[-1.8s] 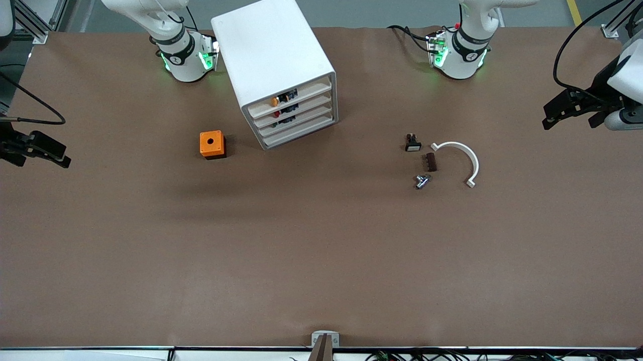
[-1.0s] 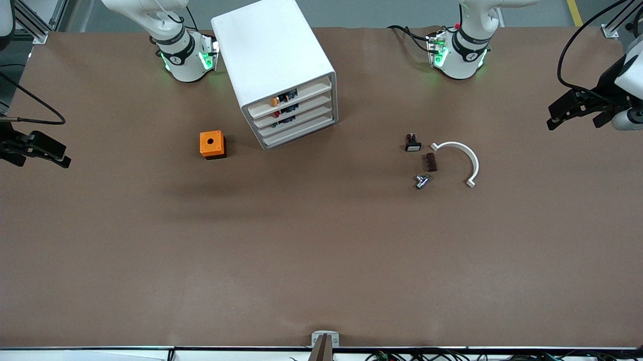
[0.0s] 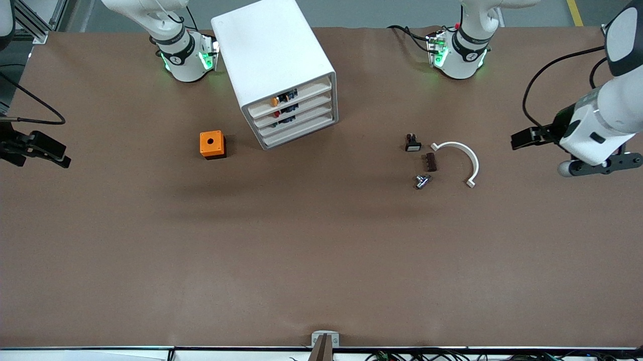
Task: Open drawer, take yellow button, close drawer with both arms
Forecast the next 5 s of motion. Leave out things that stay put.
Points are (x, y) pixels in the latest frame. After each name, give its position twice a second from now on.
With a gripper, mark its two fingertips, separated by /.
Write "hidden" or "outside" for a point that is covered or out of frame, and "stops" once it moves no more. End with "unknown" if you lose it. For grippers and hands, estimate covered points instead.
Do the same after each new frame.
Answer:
white top drawer: (282, 79) (282, 79) (282, 79) (282, 79) (282, 79) (282, 79) (282, 79) (282, 79) (282, 79) (282, 79) (290, 99)
yellow push button with dark body: (284, 98) (284, 98) (284, 98) (284, 98) (284, 98) (284, 98) (284, 98) (284, 98) (284, 98) (284, 98) (292, 118)
robot's left gripper: (513, 146)/(550, 140) (437, 156)/(464, 136) (392, 159)/(408, 128) (361, 157)/(366, 126) (339, 143)/(339, 116) (323, 126)/(321, 105) (318, 102)/(316, 87) (316, 87)/(315, 78) (314, 86)/(314, 83) (315, 88)/(314, 85) (323, 110)/(323, 107)
robot's right gripper: (25, 162)/(67, 164) (25, 162)/(67, 164) (25, 162)/(67, 164) (25, 162)/(67, 164) (25, 162)/(67, 164) (25, 162)/(67, 164) (25, 162)/(67, 164) (25, 162)/(67, 164) (25, 162)/(67, 164) (29, 163)/(71, 164) (63, 165)/(101, 170)

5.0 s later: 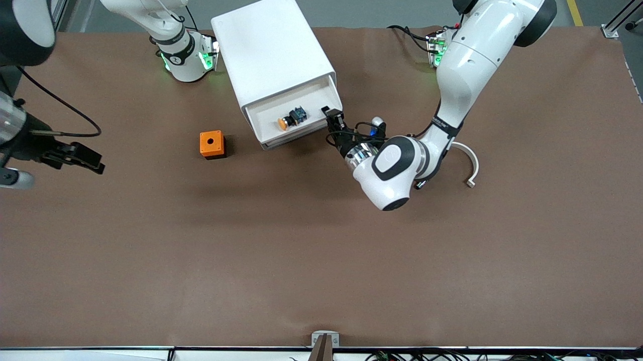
white top drawer: (290, 99) (296, 111) stops
yellow push button with dark body: (292, 118) (299, 130) (299, 130) (299, 130) (299, 130) (299, 130) (299, 130) (295, 136) (263, 153) (206, 177) (143, 200)
robot's left gripper: (323, 110)/(323, 107) (331, 122)/(330, 118) (332, 132)/(332, 116) (340, 152)/(346, 127) (353, 168)/(365, 140) (364, 186)/(379, 158) (366, 206)/(383, 181) (369, 208)/(389, 185) (362, 201)/(388, 183) (352, 198)/(379, 182) (332, 186)/(359, 170)
robot's right gripper: (63, 165)/(101, 170) (115, 164)/(149, 173) (180, 147)/(209, 164) (237, 130)/(260, 152) (273, 122)/(294, 145) (290, 119)/(308, 140) (296, 126)/(304, 135) (294, 129)/(302, 138) (269, 146)/(278, 154) (202, 173)/(214, 179) (131, 195)/(144, 198)

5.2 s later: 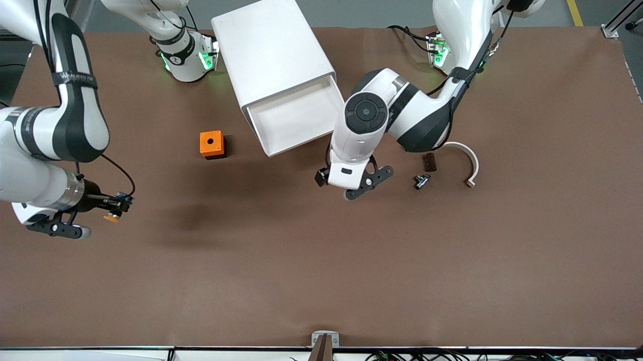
white top drawer: (296, 111) (296, 111) (294, 107) (290, 96) (285, 85) (282, 79) stops
yellow push button with dark body: (117, 210) (115, 222) (116, 229) (120, 230) (124, 230) stops
robot's left gripper: (326, 182)/(353, 165) (309, 163)/(336, 150) (300, 152)/(327, 140) (294, 141)/(321, 130) (288, 130)/(315, 119) (282, 122)/(308, 109) (280, 117)/(305, 103) (281, 116)/(304, 100) (281, 117)/(303, 100) (290, 129)/(313, 112) (316, 155)/(343, 140)
robot's right gripper: (113, 205)/(126, 207) (106, 222)/(118, 223) (113, 227)/(124, 227) (117, 229)/(128, 229) (108, 231)/(134, 231) (96, 234)/(124, 233) (66, 209)/(98, 208) (29, 162)/(67, 161) (24, 138)/(64, 136) (9, 135)/(51, 134) (6, 140)/(48, 140)

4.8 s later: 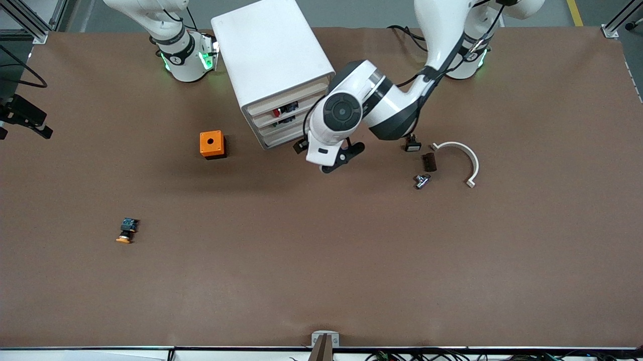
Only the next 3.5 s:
robot's left gripper: (302, 145)/(327, 129) (355, 149)/(388, 139) (440, 141)/(476, 135) (500, 130)/(537, 127) (526, 119)/(564, 117) (553, 120)/(592, 118) (550, 133)/(591, 131) (547, 136)/(589, 135)
robot's right gripper: (7, 136)/(49, 135) (4, 144)/(47, 144) stops

